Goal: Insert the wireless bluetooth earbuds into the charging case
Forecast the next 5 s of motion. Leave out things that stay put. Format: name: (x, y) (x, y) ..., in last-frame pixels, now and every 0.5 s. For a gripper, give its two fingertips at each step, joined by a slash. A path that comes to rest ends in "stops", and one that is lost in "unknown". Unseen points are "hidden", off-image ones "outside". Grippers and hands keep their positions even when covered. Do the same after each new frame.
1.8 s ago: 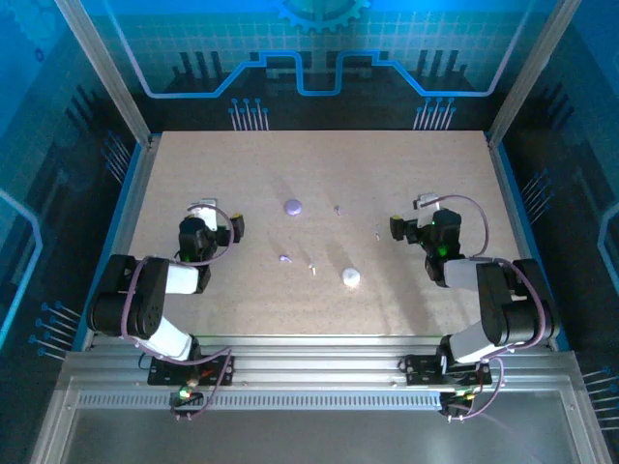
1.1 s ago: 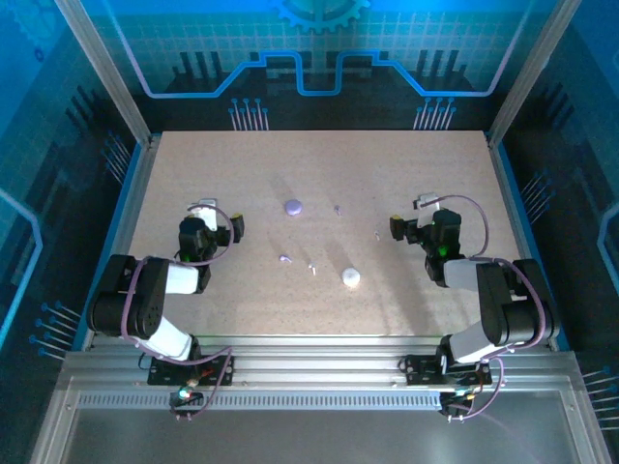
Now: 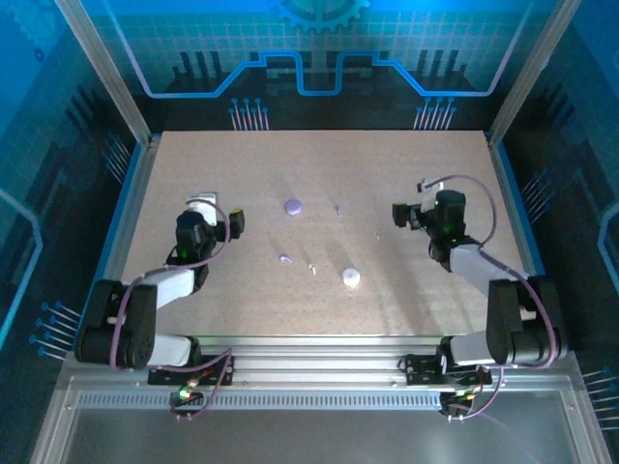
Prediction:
robot's left gripper: (204, 209)/(236, 210) (245, 198)/(272, 205) (258, 232)/(280, 236) (252, 244)/(276, 247) (248, 246)/(273, 248) (248, 247)/(273, 249) (248, 247)/(273, 249) (247, 249)/(272, 251) (247, 249)/(271, 252) (257, 247)/(279, 250) (281, 245)/(293, 259)
robot's right gripper: (399, 205)/(432, 200) (408, 203)/(439, 209) (378, 254)/(411, 257) (348, 270)/(376, 270) (339, 268)/(360, 271) (339, 271)/(362, 275) (341, 276)/(363, 280) (339, 276)/(360, 280) (341, 277)/(358, 280) (341, 266)/(357, 268) (330, 234)/(345, 240)

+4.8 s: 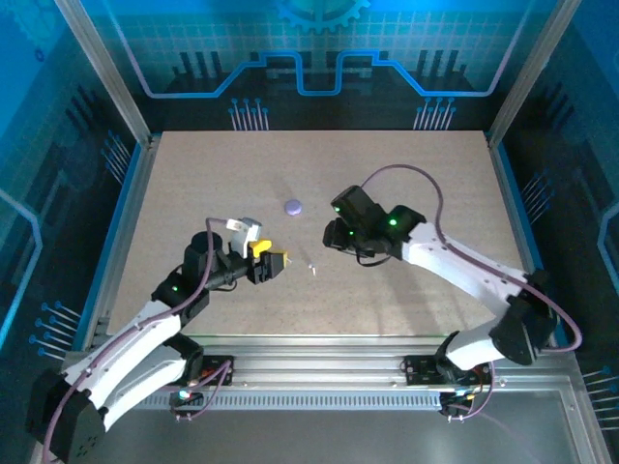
white charging case: hidden hidden hidden hidden hidden hidden (304, 245) (308, 255) stops
robot's left gripper: (271, 244)/(286, 253) (293, 247)/(303, 264) (298, 243)/(308, 261) (292, 234)/(303, 249) (295, 238)/(299, 244) (295, 243)/(300, 249) (301, 244)/(304, 250) (305, 253)/(307, 260) stops
robot's right gripper: (332, 239)/(347, 244) (321, 230)/(334, 237) (301, 232)/(313, 239) (292, 239)/(304, 245) (290, 237)/(302, 243) (316, 233)/(340, 233) (328, 256)/(352, 232) (331, 271)/(339, 237) (321, 270)/(321, 240) (318, 270)/(315, 250) (315, 264)/(313, 254)

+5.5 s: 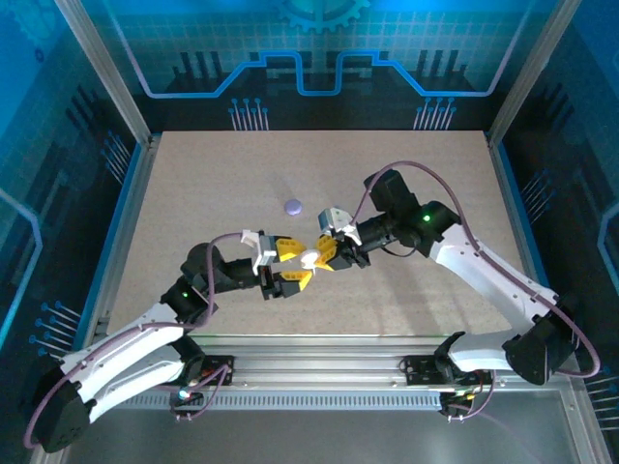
white charging case: (311, 259) (320, 274) (316, 275) (312, 277) (311, 277) (310, 276) (311, 273) (316, 270) (317, 268) stops
robot's left gripper: (306, 250)/(311, 273) (306, 257)/(310, 281) (311, 268)/(313, 290) (311, 268)/(313, 290) (312, 270)/(313, 287) (312, 274)/(314, 287) (311, 272)/(312, 280) (316, 269)/(318, 276) stops
robot's right gripper: (317, 261)/(316, 256) (329, 274)/(328, 268) (325, 278)/(324, 273) (321, 280)/(320, 275) (320, 281)/(319, 275) (319, 280)/(317, 274) (319, 283)/(316, 263) (330, 280)/(333, 256) (325, 277)/(329, 253) (322, 276)/(326, 253) (322, 271)/(327, 249)

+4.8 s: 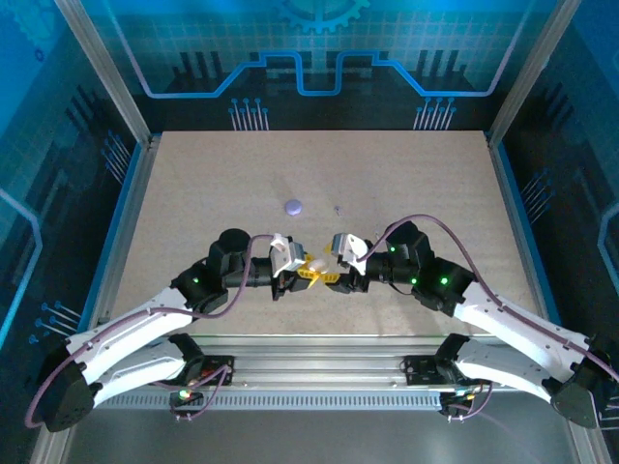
white charging case: (317, 266) (317, 263) (317, 260) (318, 260) (304, 247) (274, 231) (257, 230) stops
robot's left gripper: (318, 267)/(320, 274) (318, 263)/(320, 271) (318, 261)/(320, 268) (319, 266)/(321, 274) (309, 251)/(312, 258) (273, 230)/(278, 234) (256, 232)/(262, 234) stops
robot's right gripper: (321, 274)/(326, 252) (323, 264)/(330, 243) (325, 261)/(331, 240) (330, 244)/(340, 224) (334, 241)/(345, 221) (333, 232)/(349, 227) (312, 249)/(324, 248) (306, 259)/(318, 258) (304, 264)/(316, 262) (306, 266)/(316, 263) (307, 268)/(316, 267)

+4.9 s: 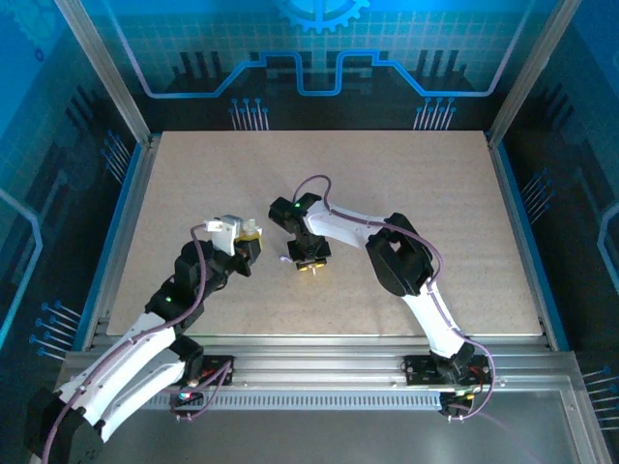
white charging case: (251, 230) (256, 234) (261, 238) (271, 242) (296, 242) (308, 236) (310, 234) stops
white earbud: (312, 269) (314, 261) (316, 253) (318, 243) (318, 226) (321, 226) hidden hidden hidden hidden hidden
robot's left gripper: (252, 233)/(258, 235) (252, 233)/(258, 235) (257, 238)/(263, 240) (271, 243)/(277, 246) (297, 247)/(302, 250) (310, 238)/(314, 242) (312, 234)/(316, 239) stops
robot's right gripper: (307, 268)/(316, 266) (309, 268)/(315, 267) (312, 265)/(317, 265) (314, 239)/(320, 239) (314, 218)/(320, 218) (316, 217)/(322, 217) (313, 214)/(319, 215) (308, 219)/(314, 219) (307, 221)/(312, 222) stops

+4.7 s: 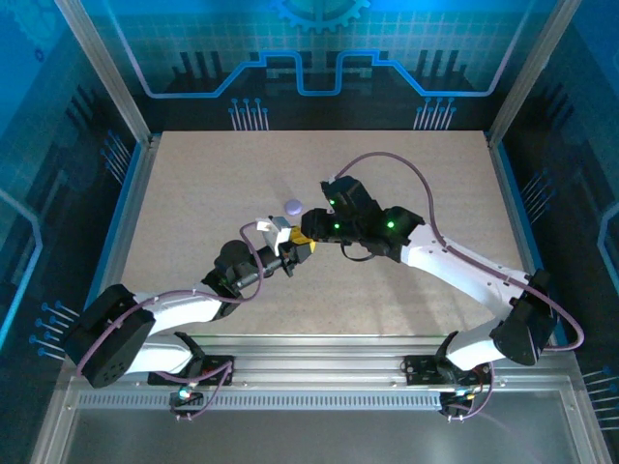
robot's right gripper: (305, 225)/(313, 226) (304, 225)/(313, 226) (305, 225)/(313, 225) (317, 213)/(326, 214) (350, 215)/(359, 215) (355, 218)/(365, 218) (355, 217)/(365, 216) (360, 216)/(369, 215) (368, 225)/(376, 223) (372, 232)/(380, 230) (373, 236)/(382, 234)

